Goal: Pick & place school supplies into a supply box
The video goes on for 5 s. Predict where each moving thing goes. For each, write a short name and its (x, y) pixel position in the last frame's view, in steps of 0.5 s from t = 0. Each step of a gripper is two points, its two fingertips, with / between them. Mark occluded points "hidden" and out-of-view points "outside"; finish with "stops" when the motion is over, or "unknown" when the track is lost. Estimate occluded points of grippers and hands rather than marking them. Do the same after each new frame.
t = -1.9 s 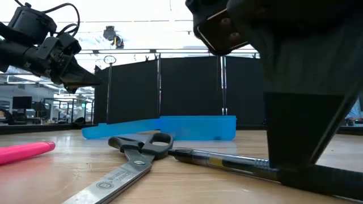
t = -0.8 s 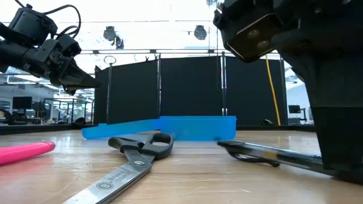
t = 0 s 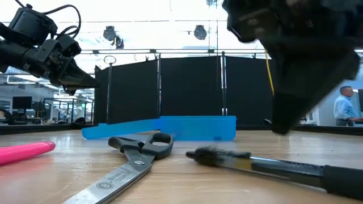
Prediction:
black pen: (288, 170) (290, 166) (290, 166) (290, 166) (292, 164) (293, 160) (262, 101) (226, 47) (206, 64) (187, 82) (197, 104)
robot's left gripper: (101, 84)/(100, 82) (100, 87)/(99, 85) (97, 92)/(97, 91) stops
robot's right gripper: (269, 132)/(269, 132) (177, 11)/(177, 11) (345, 100)/(345, 100) (285, 105)/(299, 107) outside outside (278, 113)/(280, 113) (218, 54)/(221, 55) (170, 31)/(171, 32) (185, 86)/(187, 87) (195, 111)/(197, 112)

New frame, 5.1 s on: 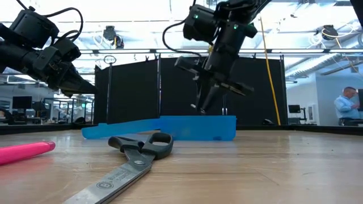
black pen: (199, 109) (201, 129) (200, 135) stops
robot's left gripper: (99, 91)/(98, 90) (99, 90)/(99, 89) (99, 91)/(98, 89) (97, 94)/(96, 93) (97, 91)/(96, 90) (112, 82)/(112, 80) (143, 93)/(143, 92) (128, 73)/(129, 73) (73, 55)/(74, 55) outside outside
robot's right gripper: (196, 113)/(198, 114) (195, 133)/(197, 133) (186, 124)/(195, 128) (173, 71)/(179, 76) (220, 19)/(219, 20) (247, 55)/(247, 55) (254, 73)/(254, 73) (257, 68)/(257, 68) (257, 53)/(257, 53) (258, 59)/(258, 59) (258, 60)/(258, 60)

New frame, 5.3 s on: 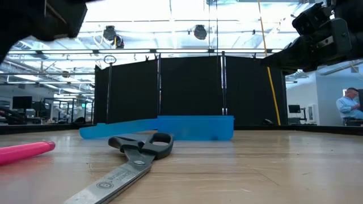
pink highlighter: (20, 152) (25, 153) (42, 126) (96, 59) (167, 42) (188, 90) (185, 120) (183, 130) stops
robot's left gripper: outside outside outside (85, 44)/(88, 42) (170, 53)/(172, 52) (187, 92)/(189, 91) (186, 118)/(188, 118) (181, 127)/(183, 127) (179, 128)/(187, 127) (180, 117)/(187, 117) (156, 1)/(157, 0)
robot's right gripper: (258, 60)/(258, 60) (258, 61)/(258, 61) (259, 62)/(259, 62) (260, 63)/(260, 63) (260, 62)/(260, 62) (260, 65)/(260, 65) (260, 65)/(260, 65) (260, 65)/(260, 65) (260, 67)/(260, 67) (261, 70)/(261, 70) (267, 75)/(267, 75)

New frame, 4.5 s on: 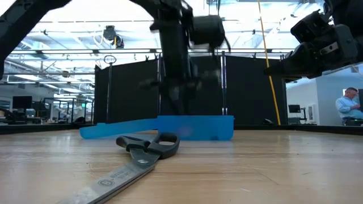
black-handled scissors: (132, 167) (132, 167) (132, 167) (132, 167) (132, 167) (132, 167) (132, 167) (132, 167) (132, 167) (133, 167) (140, 168)
robot's left gripper: (180, 117)/(187, 117) (156, 1)/(157, 0) outside (143, 8)/(143, 8) (119, 51)/(119, 51) (110, 73)/(110, 73) (104, 88)/(103, 88) stops
robot's right gripper: (261, 70)/(261, 70) (267, 75)/(267, 75) (267, 73)/(267, 73) (262, 57)/(262, 57) (261, 58)/(261, 58) (252, 36)/(252, 36) (197, 14)/(197, 14) outside (125, 60)/(125, 60) (121, 104)/(141, 112) (129, 109)/(155, 117)

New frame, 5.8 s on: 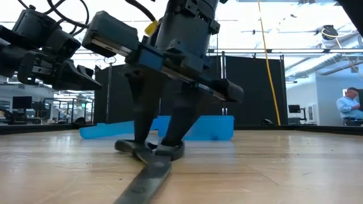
black-handled scissors: (150, 169) (221, 151) (248, 148) (222, 115) (180, 57) (184, 90) (194, 112) (199, 121) (203, 130) stops
robot's right gripper: (164, 164)/(186, 164) (213, 160)/(222, 154) (217, 192)/(221, 189) (180, 101)/(180, 101) (168, 60)/(168, 60) (180, 85)/(180, 85) (191, 108)/(192, 108) (201, 112)/(201, 112) (204, 128)/(204, 128) (199, 126)/(204, 127) (194, 111)/(203, 113)

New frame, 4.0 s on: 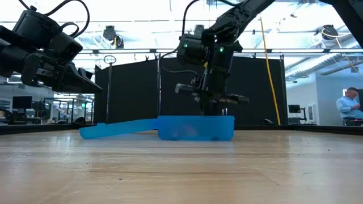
robot's left gripper: (103, 90)/(102, 89) (103, 90)/(102, 90) (103, 90)/(102, 90) (101, 96)/(100, 96) (117, 61)/(117, 61) (99, 32)/(99, 32) (97, 40)/(97, 40) (91, 34)/(91, 34) (79, 40)/(79, 40) (81, 44)/(81, 44) (80, 46)/(80, 46)
robot's right gripper: (204, 128)/(204, 128) (199, 126)/(204, 127) (194, 111)/(203, 113) (183, 83)/(185, 83) (182, 53)/(183, 53) (241, 56)/(241, 56) (265, 52)/(265, 52) (271, 53)/(271, 53) (283, 41)/(283, 41) (287, 31)/(287, 31) (284, 43)/(284, 43)

